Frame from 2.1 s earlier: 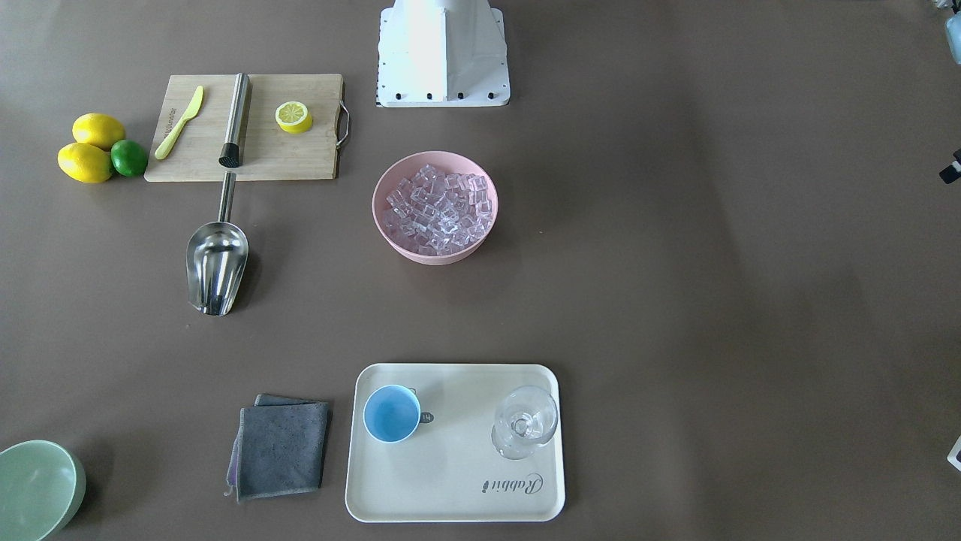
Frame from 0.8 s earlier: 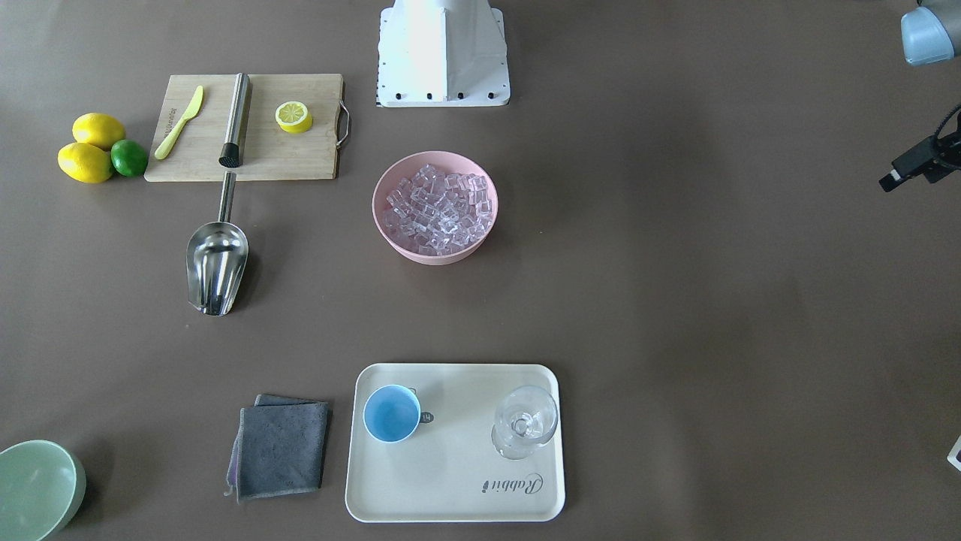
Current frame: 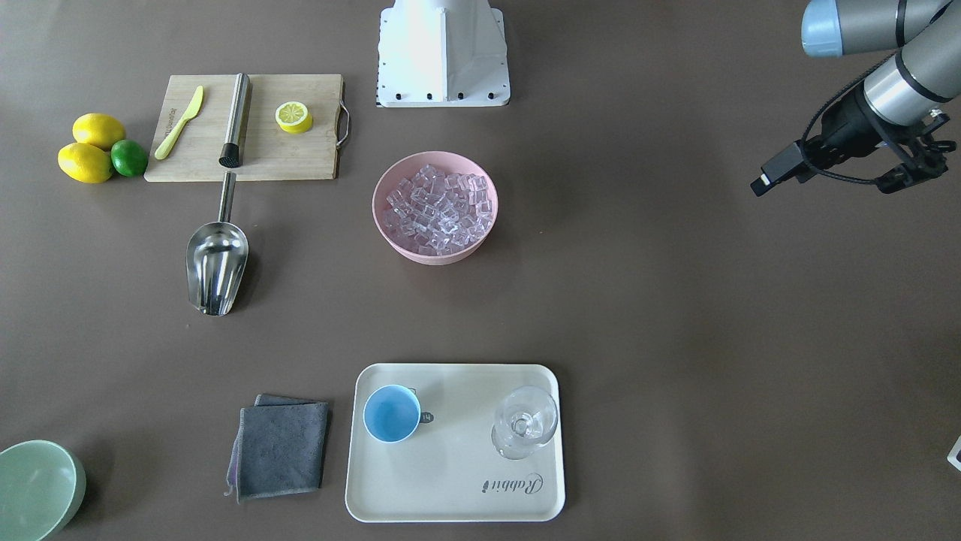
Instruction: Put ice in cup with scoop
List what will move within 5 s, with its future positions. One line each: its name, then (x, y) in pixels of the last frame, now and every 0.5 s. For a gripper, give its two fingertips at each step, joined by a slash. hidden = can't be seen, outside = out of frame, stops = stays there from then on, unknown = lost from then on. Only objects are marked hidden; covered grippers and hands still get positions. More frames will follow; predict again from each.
metal scoop: (218, 257) (218, 257) (218, 257) (218, 257) (218, 257) (218, 257) (219, 256) (215, 256) (182, 260) (149, 264) (166, 245)
robot's left gripper: (793, 179)/(752, 192) (734, 185)/(687, 196) (670, 174)/(619, 176) (617, 172)/(567, 166) (605, 189)/(558, 165) (587, 203)/(554, 170) (581, 210)/(553, 176) (576, 208)/(550, 172) (570, 211)/(545, 175) (541, 196)/(520, 161) (521, 189)/(501, 155)
robot's right gripper: outside (83, 189)/(22, 192) (200, 179)/(143, 177) (238, 184)/(185, 181) (250, 196)/(201, 195) (251, 199)/(214, 198) (240, 193)/(225, 193) (239, 185)/(227, 185) (214, 179)/(201, 180) (169, 190)/(154, 193) (154, 187)/(139, 191)

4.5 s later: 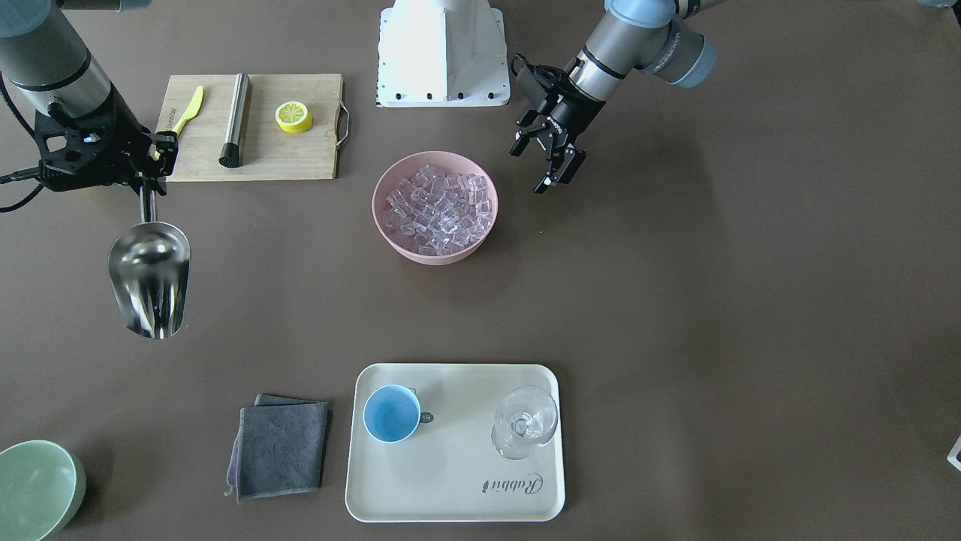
metal scoop: (149, 264) (166, 245) (183, 225) (225, 200) (272, 176) (306, 159) (336, 144) (365, 133) (375, 149) (386, 166) (392, 177)
robot's left gripper: (541, 196)/(520, 161) (521, 189)/(501, 154) (523, 195)/(503, 160) (528, 206)/(512, 169) (528, 211)/(514, 173) (528, 212)/(514, 174) (528, 212)/(514, 174) (524, 216)/(509, 177) (515, 217)/(500, 178) (510, 221)/(496, 181) (507, 220)/(492, 179)
robot's right gripper: (169, 190)/(154, 193) (154, 187)/(139, 191) (136, 167)/(122, 175) (156, 141)/(143, 149) (216, 105)/(206, 114) (271, 67)/(262, 76) (292, 55)/(284, 64) (304, 61)/(296, 69) (319, 90)/(312, 99) (322, 105)/(315, 114) (328, 121)/(322, 130)

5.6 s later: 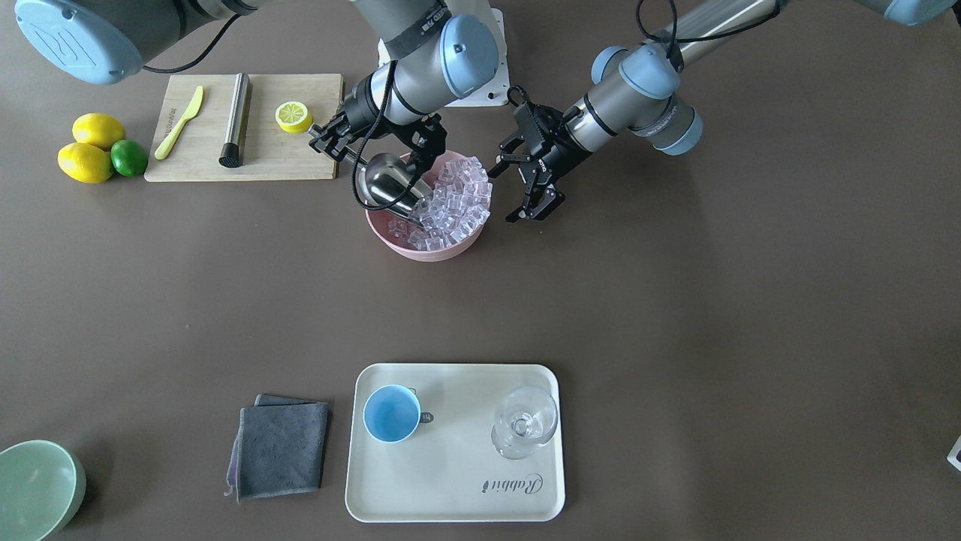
small heap of ice cubes: (441, 209) (441, 206) (441, 203) (444, 200) (447, 196) (447, 193) (447, 190) (445, 187) (442, 183) stops
clear ice cube: (468, 227) (473, 261) (478, 295) (484, 304) (490, 310) stops
clear ice cube: (478, 216) (475, 237) (473, 258) (474, 251) (474, 241) stops
clear ice cube: (482, 188) (481, 186) (481, 184) (506, 203) (534, 225) stops
clear ice cube: (479, 203) (477, 201) (475, 199) (480, 199) (487, 200) (491, 207) (496, 216) (497, 231) (498, 249) (498, 267) (499, 272)
robot's right gripper: (320, 137)/(315, 146) (319, 148)/(314, 157) (313, 155)/(309, 165) (317, 158)/(313, 168) (323, 164)/(320, 174) (327, 174)/(324, 184) (330, 175)/(328, 185) (331, 182)/(330, 192) (335, 178)/(334, 188) (331, 181)/(331, 192) (328, 191)/(328, 202)

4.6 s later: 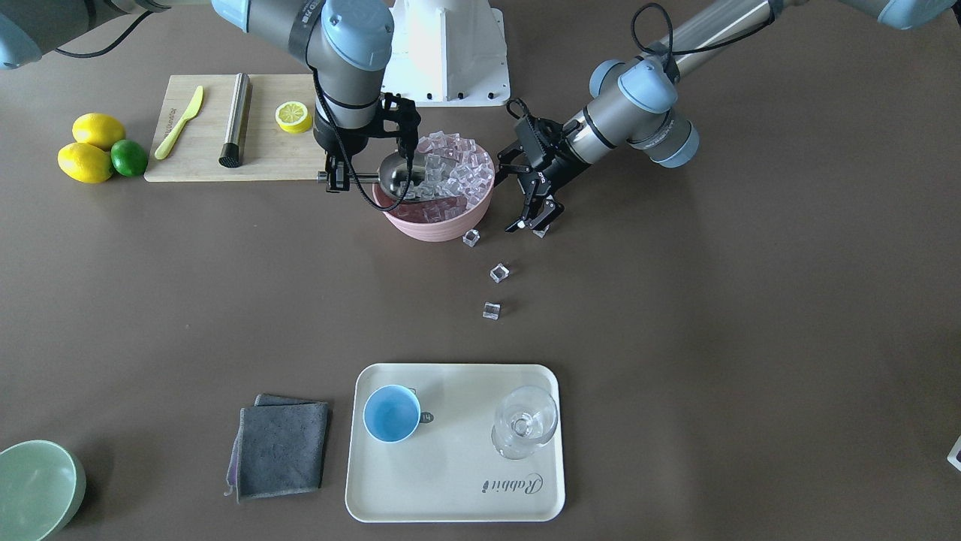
metal scoop: (410, 177) (412, 184) (414, 190) (411, 188) (406, 186) (377, 206) (334, 238) (301, 276) (295, 314) (310, 330) (324, 347)
small heap of ice cubes: (437, 179) (438, 185) (440, 190) (434, 190) (427, 188) (396, 214) (351, 253) (315, 297) (309, 336) (321, 352) (333, 367)
robot's left gripper: (504, 229)/(487, 188) (504, 229)/(488, 188) (506, 227)/(490, 185) (510, 226)/(495, 184) (512, 228)/(497, 186) (530, 236)/(514, 194) (558, 243)/(540, 202) (596, 253)/(576, 210) (653, 254)/(630, 211) (712, 244)/(691, 200) (792, 250)/(772, 203)
robot's right gripper: (329, 183)/(329, 194) (330, 194)/(331, 204) (334, 199)/(335, 210) (334, 197)/(334, 208) (326, 192)/(325, 204) (309, 188)/(304, 200) (283, 196)/(271, 206) (266, 210)/(252, 218) (276, 239)/(261, 246) (292, 269)/(276, 275) (309, 282)/(294, 286)

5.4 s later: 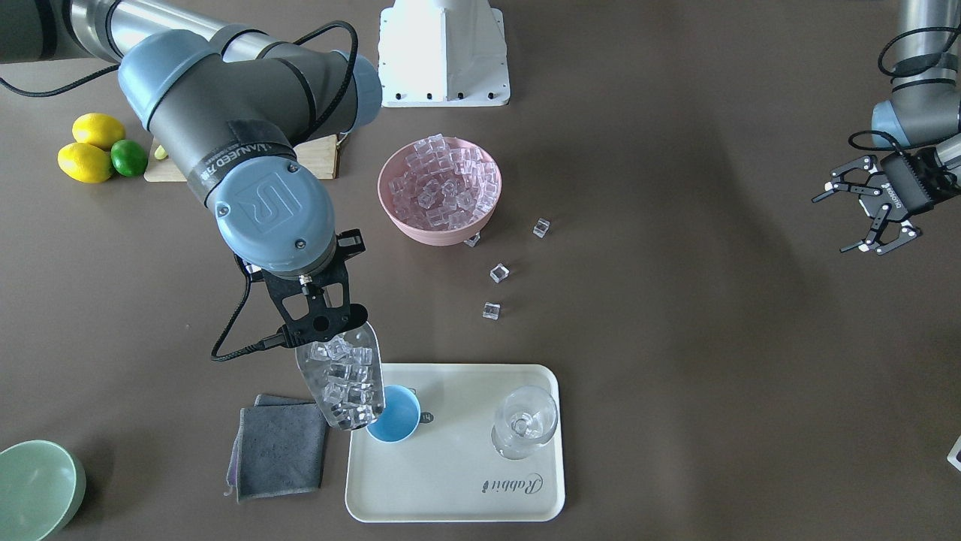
metal scoop: (336, 361) (349, 333) (356, 322) (360, 319) (362, 317) (354, 312) (323, 292) (291, 272) (261, 258) (232, 256) (211, 254)
small heap of ice cubes: (344, 380) (358, 355) (372, 367) (387, 396) (395, 411) stops
robot's left gripper: (842, 244)/(817, 199) (868, 236)/(840, 193) (875, 234)/(846, 191) (885, 227)/(854, 185) (901, 226)/(867, 185) (909, 227)/(874, 185) (912, 228)/(876, 187) (923, 233)/(882, 195) (943, 224)/(899, 194) (959, 205)/(916, 182) outside/(925, 172)
robot's right gripper: (323, 251)/(309, 255) (326, 223)/(311, 228) (326, 214)/(311, 219) (324, 213)/(310, 218) (323, 213)/(308, 219) (323, 213)/(308, 219) (321, 212)/(307, 218) (279, 187)/(264, 192) (229, 169)/(215, 173) (220, 185)/(207, 186) (230, 182)/(218, 182)

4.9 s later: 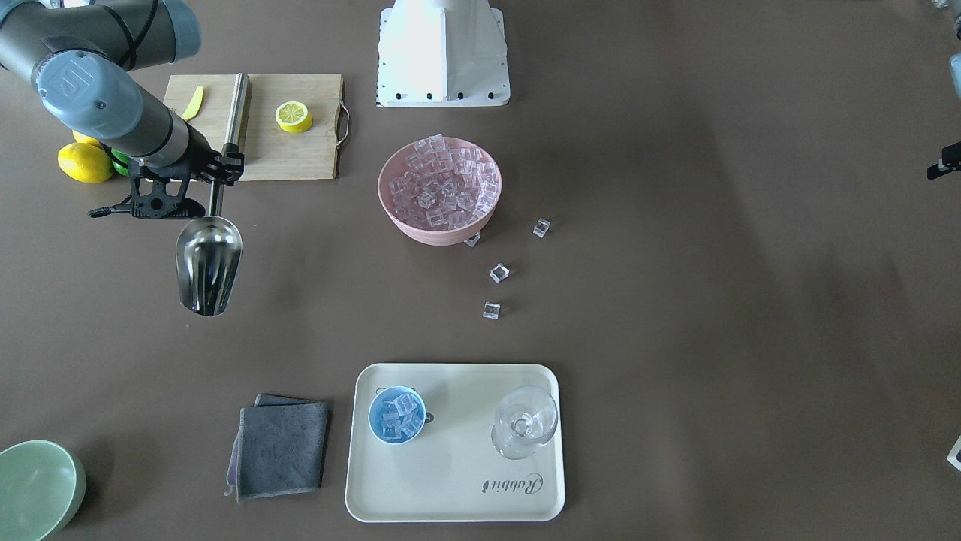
metal scoop: (209, 254) (218, 253) (227, 252) stops
robot's left gripper: outside/(923, 173) outside/(936, 170) outside outside outside outside outside outside outside outside outside
robot's right gripper: (227, 182)/(215, 182) (240, 185)/(228, 185) (245, 184)/(233, 184) (246, 184)/(234, 184) (247, 184)/(235, 184) (260, 183)/(229, 183) (266, 180)/(213, 181) (232, 189)/(176, 188) (97, 193)/(32, 196) outside outside

